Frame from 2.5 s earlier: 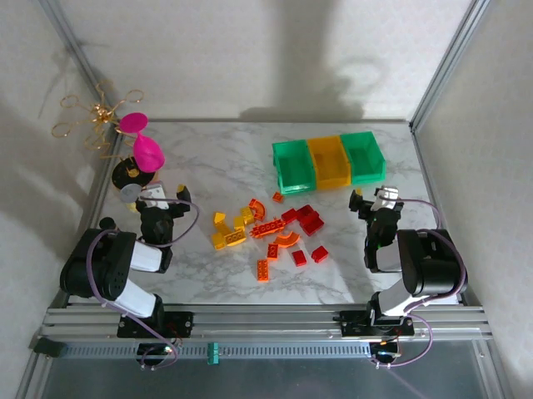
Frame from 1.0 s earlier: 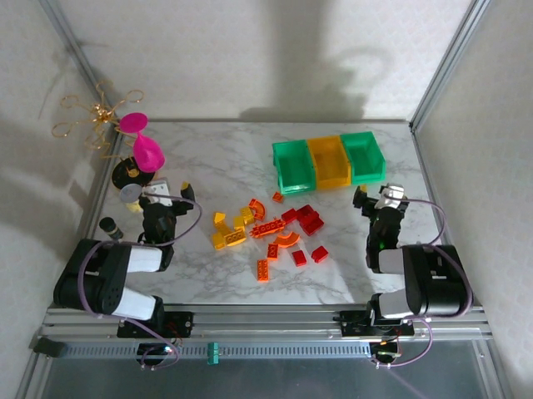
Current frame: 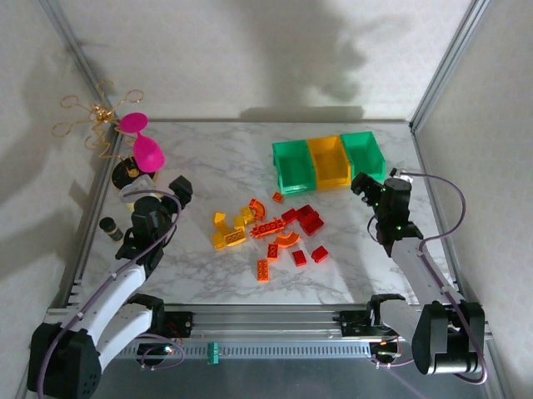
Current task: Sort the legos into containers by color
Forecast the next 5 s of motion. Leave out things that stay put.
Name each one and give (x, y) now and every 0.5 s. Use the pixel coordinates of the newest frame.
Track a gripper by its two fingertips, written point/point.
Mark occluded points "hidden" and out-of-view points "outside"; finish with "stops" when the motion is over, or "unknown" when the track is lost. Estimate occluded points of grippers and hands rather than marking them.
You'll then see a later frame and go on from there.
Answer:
red rectangular brick: (309, 219) (309, 219) (309, 219) (311, 221) (316, 225) (320, 223) (321, 219) (315, 198) (295, 167) stops
red rectangular brick: (313, 226) (313, 226) (313, 226) (315, 228) (320, 231) (323, 232) stops
left gripper: (164, 177)/(184, 180) (228, 202)/(240, 210) (255, 209)/(262, 222) (257, 208)/(263, 220) (257, 208)/(262, 220) (257, 206)/(263, 219) (258, 203)/(263, 216) (258, 198)/(263, 211) (251, 185)/(258, 198) (248, 180)/(255, 193) (256, 186)/(262, 199)
right gripper: (356, 181)/(388, 175) (317, 206)/(327, 193) (305, 220)/(308, 206) (304, 224)/(302, 209) (313, 227)/(308, 214) (318, 226)/(312, 215) (320, 223)/(314, 212) (314, 201)/(310, 193) (291, 169)/(298, 165) (284, 165)/(296, 161) (298, 185)/(302, 171)

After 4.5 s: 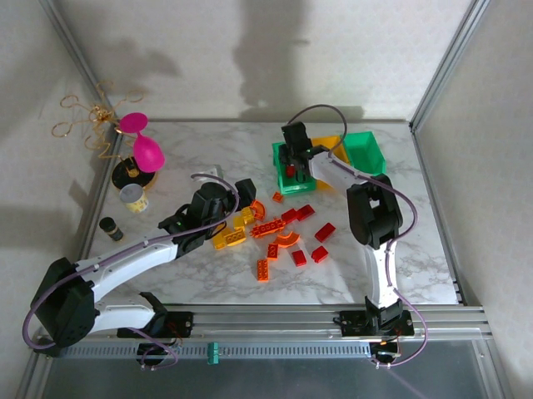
red rectangular brick: (304, 213) (304, 213) (306, 213) (308, 213) (311, 213) (308, 197) (305, 182) (303, 173) (303, 173) (302, 173) hidden
left gripper: (248, 180)/(255, 193) (257, 186)/(262, 199) (261, 191)/(266, 204) (265, 195)/(270, 209) (270, 199)/(273, 214) (269, 194)/(273, 208) (269, 189)/(273, 203) (269, 189)/(273, 203) (272, 198)/(276, 212) (275, 207)/(278, 222) (270, 203)/(274, 218)
right gripper: (283, 165)/(296, 160) (299, 186)/(302, 171) (303, 197)/(303, 183) (307, 207)/(304, 196) (311, 218)/(305, 208) (307, 202)/(304, 192) (303, 187)/(304, 175) (303, 187)/(305, 174) (311, 208)/(309, 197) (318, 230)/(313, 219) (311, 217)/(309, 208)

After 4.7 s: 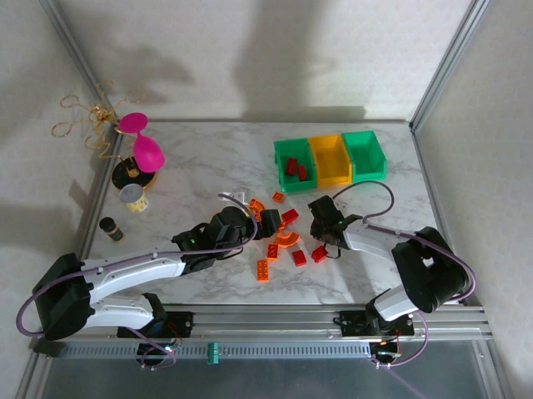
left gripper: (276, 210)/(279, 225) (266, 199)/(270, 213) (256, 187)/(261, 200) (259, 188)/(265, 201) (261, 204)/(266, 217) (259, 204)/(264, 217) (259, 204)/(264, 218) (257, 203)/(263, 217) stops
right gripper: (321, 239)/(315, 228) (305, 203)/(305, 195) (288, 167)/(296, 163) (292, 172)/(296, 157) (286, 211)/(288, 197) (281, 224)/(276, 210) (285, 224)/(279, 212) (285, 222)/(283, 212) (284, 215)/(293, 210) (283, 223)/(295, 219) (285, 223)/(295, 219)

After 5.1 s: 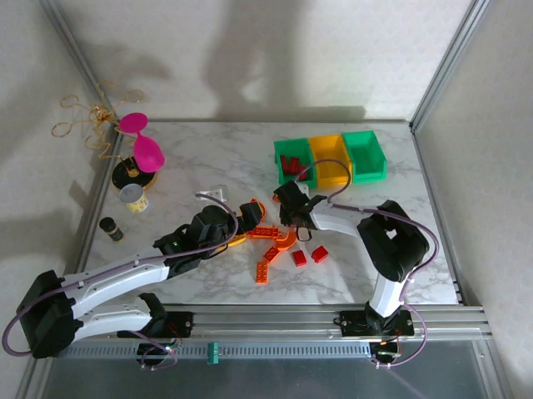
short red brick: (291, 221) hidden (291, 175) stops
red square brick: (319, 254) (319, 254) (319, 254) (319, 254) hidden hidden hidden hidden (291, 172) stops
left gripper: (255, 203)/(261, 216) (257, 192)/(262, 205) (259, 186)/(265, 199) (264, 209)/(267, 223) (269, 219)/(272, 234) (271, 223)/(274, 238) (264, 209)/(268, 223) (257, 196)/(263, 210) (254, 194)/(260, 207) (252, 209)/(258, 223) (252, 227)/(257, 240)
right gripper: (286, 223)/(295, 219) (289, 171)/(297, 167) (286, 166)/(297, 160) (300, 215)/(304, 199) (308, 247)/(314, 233) (313, 259)/(319, 249) (303, 217)/(310, 208) (294, 179)/(301, 172) (285, 173)/(294, 165) (280, 219)/(282, 202) (290, 263)/(291, 247)

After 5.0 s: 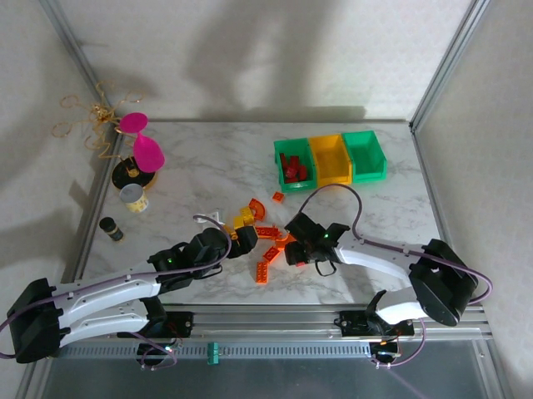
red square brick: (299, 258) hidden hidden hidden hidden hidden (292, 155) stops
left gripper: (252, 227)/(257, 240) (253, 228)/(257, 241) (257, 225)/(261, 238) (262, 211)/(266, 224) (264, 195)/(269, 209) (260, 195)/(265, 208) (251, 202)/(256, 216) (248, 203)/(254, 216) (248, 203)/(253, 217) (255, 201)/(260, 214) (268, 195)/(272, 209)
right gripper: (290, 263)/(291, 247) (292, 267)/(297, 254) (289, 239)/(294, 228) (291, 196)/(296, 186) (291, 165)/(296, 153) (281, 180)/(284, 164) (271, 203)/(277, 191) (270, 206)/(277, 197) (272, 208)/(278, 200) (291, 190)/(297, 182) (321, 157)/(326, 150)

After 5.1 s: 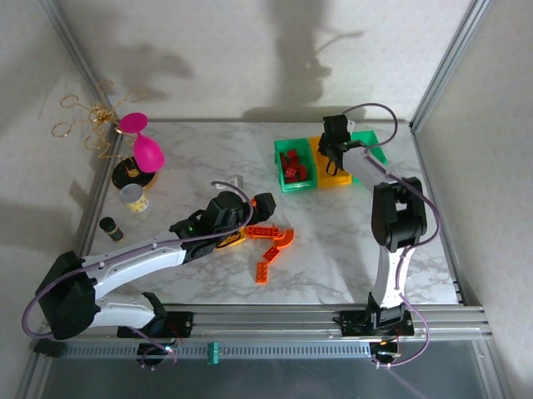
orange rounded brick: (257, 209) (257, 209) (257, 209) (257, 209) (257, 209) (260, 210) (262, 211) (262, 211) (271, 207) (295, 185) (320, 162)
left gripper: (270, 194)/(275, 207) (270, 191)/(275, 204) (251, 204)/(257, 217) (243, 205)/(249, 219) (237, 206)/(244, 219) (237, 206)/(244, 219) (238, 206)/(245, 220) (239, 207)/(246, 220) (241, 206)/(247, 219) (250, 200)/(256, 214) (259, 195)/(264, 208)
right gripper: (320, 153)/(326, 145) (314, 160)/(319, 145) (277, 205)/(279, 189) (261, 213)/(261, 197) (250, 218)/(249, 202) (254, 218)/(253, 202) (255, 217)/(254, 201) (254, 216)/(254, 201) (264, 211)/(265, 199) (288, 186)/(291, 174) (313, 161)/(318, 149)

